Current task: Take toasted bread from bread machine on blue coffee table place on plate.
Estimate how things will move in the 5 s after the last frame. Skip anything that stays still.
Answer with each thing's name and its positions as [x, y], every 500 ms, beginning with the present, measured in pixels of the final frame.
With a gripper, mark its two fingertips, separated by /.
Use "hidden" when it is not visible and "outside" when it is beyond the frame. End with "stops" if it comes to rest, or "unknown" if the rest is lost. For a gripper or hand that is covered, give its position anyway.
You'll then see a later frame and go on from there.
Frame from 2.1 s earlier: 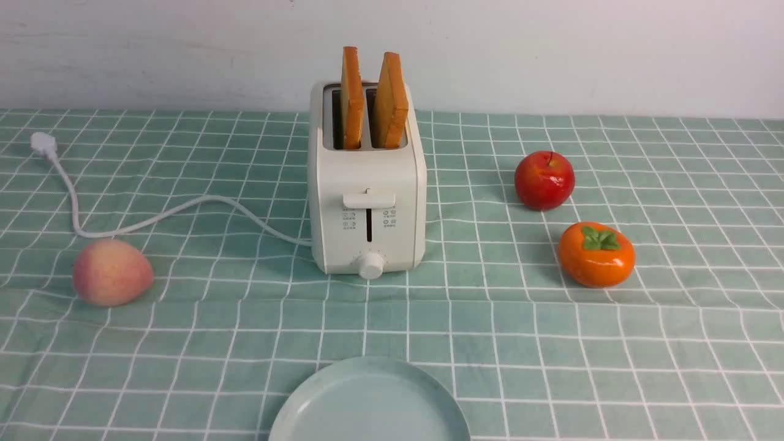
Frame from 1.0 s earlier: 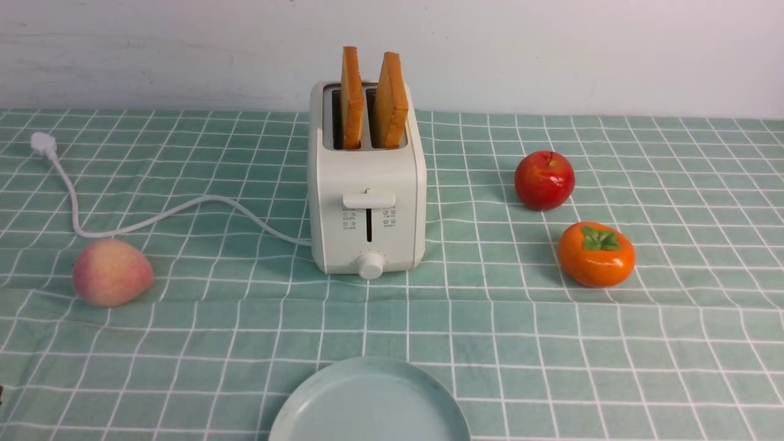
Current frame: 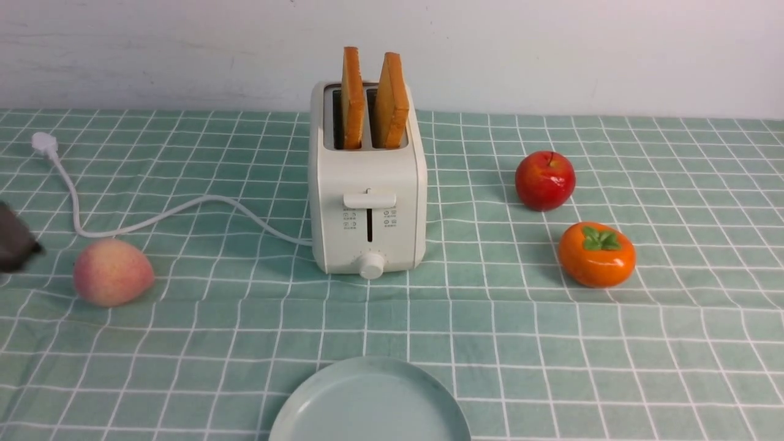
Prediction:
toasted bread slice: [352, 103] [352, 103] [352, 103] [349, 103] [324, 88] [251, 10] [303, 272] [376, 403] [349, 412] [333, 409] [365, 416]
robot's left gripper: [2, 219]/[2, 219] [144, 275]/[144, 275] [269, 127]/[269, 127] [331, 69]/[371, 63] [330, 102]/[346, 101] outside [289, 263]/[303, 261] [350, 417]/[365, 412] outside/[324, 439] [266, 438]/[295, 435] outside
robot's right gripper: outside outside outside outside outside outside outside outside outside [770, 304]/[778, 307] [767, 302]/[776, 305]

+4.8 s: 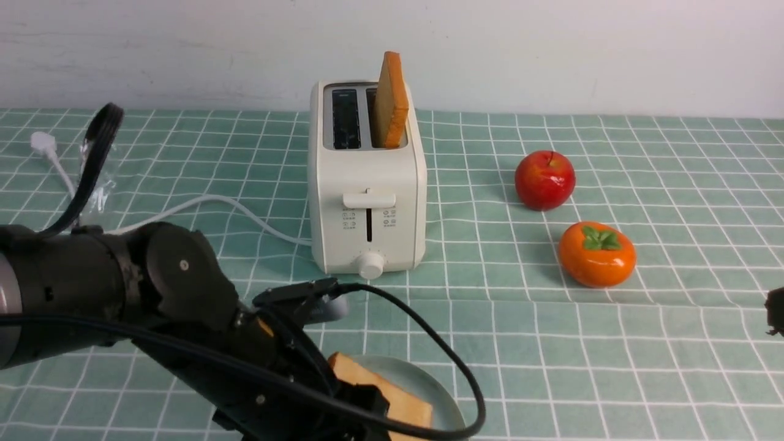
toasted bread slice: [365, 410] [366, 424] [366, 426] stops
toasted bread slice: [391, 105] [391, 105] [391, 105] [392, 105] [413, 76] [481, 21] [431, 294] [370, 421] [384, 423] [391, 421] [391, 421]
robot's left gripper: outside [236, 436]/outside [177, 390]/[177, 390] outside outside stops
robot's right gripper: [772, 304]/[780, 306] [746, 284]/[754, 287] [641, 164]/[651, 165] [424, 78]/[459, 77] [380, 108]/[413, 105] outside [442, 244]/[452, 243] [379, 400]/[389, 399] [382, 406]/[415, 396] [432, 209]/[454, 204] outside

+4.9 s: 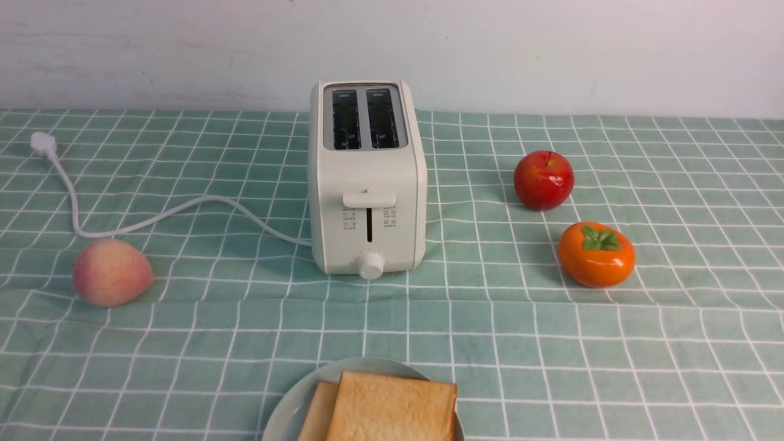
robot's left gripper: outside outside outside outside [17, 438]/[22, 438] outside outside stops

